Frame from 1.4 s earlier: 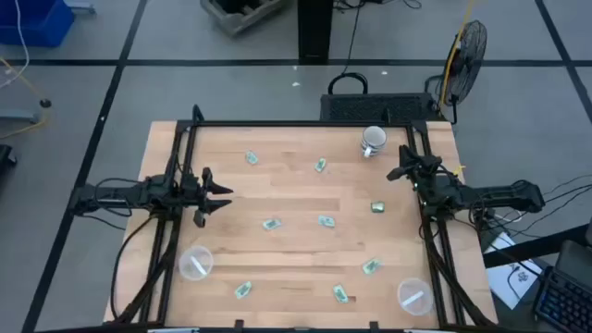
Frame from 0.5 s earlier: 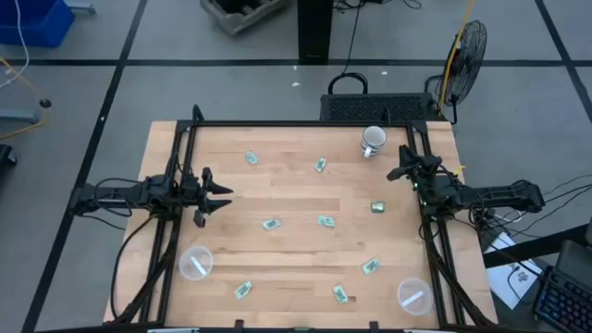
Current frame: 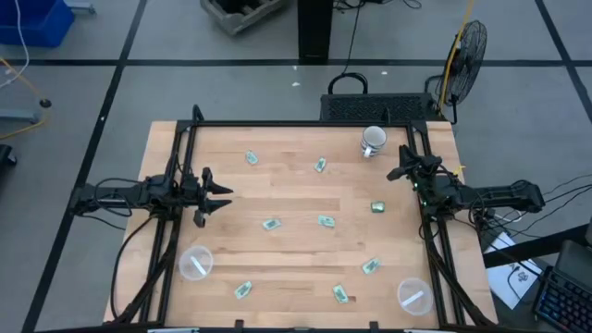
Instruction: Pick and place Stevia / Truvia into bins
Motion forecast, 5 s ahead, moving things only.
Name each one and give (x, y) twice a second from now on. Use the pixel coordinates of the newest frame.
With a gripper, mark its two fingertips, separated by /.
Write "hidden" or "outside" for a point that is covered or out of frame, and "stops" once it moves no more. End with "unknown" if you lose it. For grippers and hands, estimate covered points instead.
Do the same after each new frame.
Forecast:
robot's left gripper: (233, 192)/(232, 202) (233, 192)/(232, 202) (233, 192)/(232, 202) (231, 179)/(232, 188) (231, 178)/(232, 187) stops
robot's right gripper: (400, 147)/(403, 146) (400, 147)/(403, 146) (400, 147)/(403, 146) (400, 147)/(403, 146) (400, 147)/(403, 147) (398, 148)/(400, 147) (383, 157)/(386, 154) (371, 178)/(376, 169) (366, 198)/(368, 189) (366, 215)/(366, 205) (368, 207)/(371, 198)

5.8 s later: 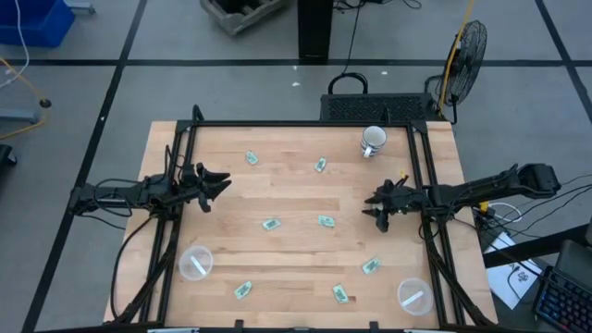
light green sweetener packet: (252, 157) (252, 157) (252, 157) (252, 157) (252, 157) (252, 157) (252, 157) (252, 157) (252, 158) (242, 172) (226, 200)
robot's left gripper: (230, 175)/(232, 182) (230, 175)/(232, 182) (233, 178)/(234, 185) (228, 160)/(235, 165) (240, 153)/(247, 156) (244, 154)/(251, 157) (242, 153)/(248, 155) (244, 156)/(248, 157) (247, 156)/(247, 156) (243, 166)/(243, 166) (226, 199)/(226, 199)
robot's right gripper: (362, 211)/(364, 203) (362, 228)/(360, 223) (360, 226)/(358, 220) (353, 202)/(353, 196) stops

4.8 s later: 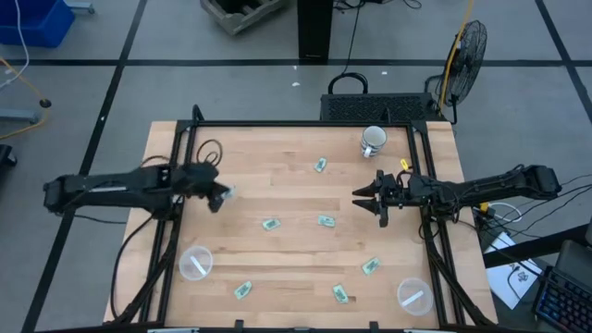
light green sweetener packet: (228, 191) (222, 213) hidden (196, 266) (199, 269) hidden hidden (197, 262) stops
robot's left gripper: (228, 190)/(228, 190) (223, 210)/(223, 210) (212, 255)/(212, 255) (194, 258)/(194, 258) (196, 256)/(196, 256) (198, 252)/(200, 256) (195, 256)/(196, 258) (222, 206)/(223, 208) (227, 195)/(228, 198) (228, 189)/(229, 191) (228, 188)/(229, 190)
robot's right gripper: (353, 199)/(353, 192) (353, 199)/(353, 192) (353, 200)/(353, 192) (353, 199)/(353, 192) (353, 199)/(353, 192) (353, 199)/(353, 192) (353, 192)/(354, 183) (326, 188)/(327, 178) (320, 178)/(322, 170) (311, 172)/(313, 164) (318, 171)/(319, 164)

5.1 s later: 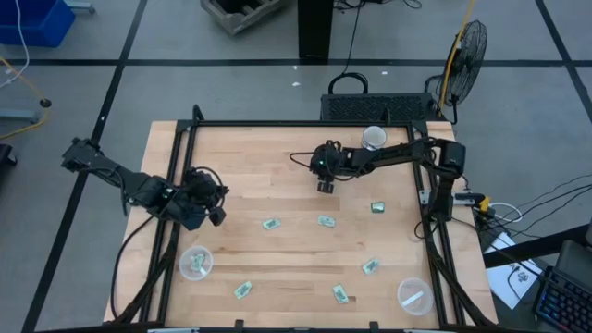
robot's right gripper: (318, 170)/(319, 162) (321, 170)/(323, 163) (322, 173)/(322, 172) (359, 223)/(359, 223) (417, 271)/(417, 271) (419, 296)/(419, 296) (414, 297)/(414, 297) (413, 295)/(415, 294) (399, 287)/(400, 285) (381, 216)/(382, 214) (365, 213)/(367, 208)

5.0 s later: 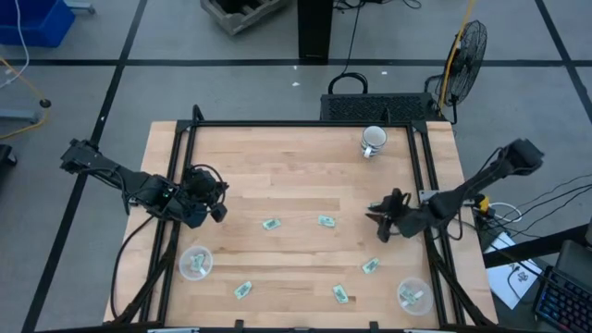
robot's right gripper: (365, 213)/(367, 208) (367, 207)/(370, 199) (355, 205)/(358, 197) (343, 199)/(346, 187) (330, 184)/(336, 175) (375, 206)/(383, 200) (379, 209)/(388, 206) (376, 205)/(384, 202) (373, 196)/(382, 194) (373, 198)/(381, 197) (372, 198)/(377, 196)

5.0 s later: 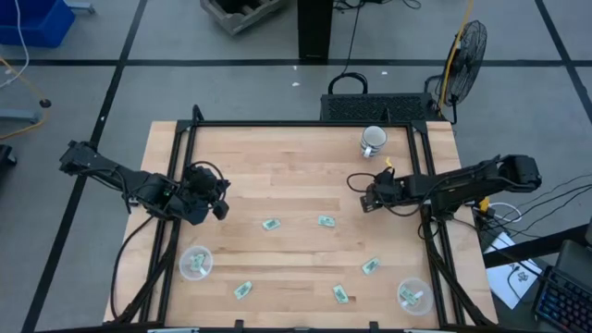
dark green sweetener packet: hidden (360, 207) (349, 230) (396, 299) (407, 300) (408, 295) (418, 292) stops
robot's left gripper: (229, 180)/(231, 183) (229, 181)/(231, 183) (229, 181)/(231, 183) (229, 185)/(230, 187) (228, 185)/(230, 187) (228, 185)/(230, 187) (232, 184)/(234, 186) (237, 184)/(238, 187) (237, 184)/(238, 186) (238, 188)/(239, 190) (255, 201)/(256, 204)
robot's right gripper: (372, 198)/(377, 196) (363, 202)/(364, 201) (351, 228)/(351, 228) (398, 295)/(398, 295) (411, 297)/(411, 297) (412, 293)/(412, 292) (422, 288)/(422, 288) (418, 290)/(420, 288) (400, 282)/(401, 280) (366, 221)/(366, 217) (355, 189)/(357, 186)

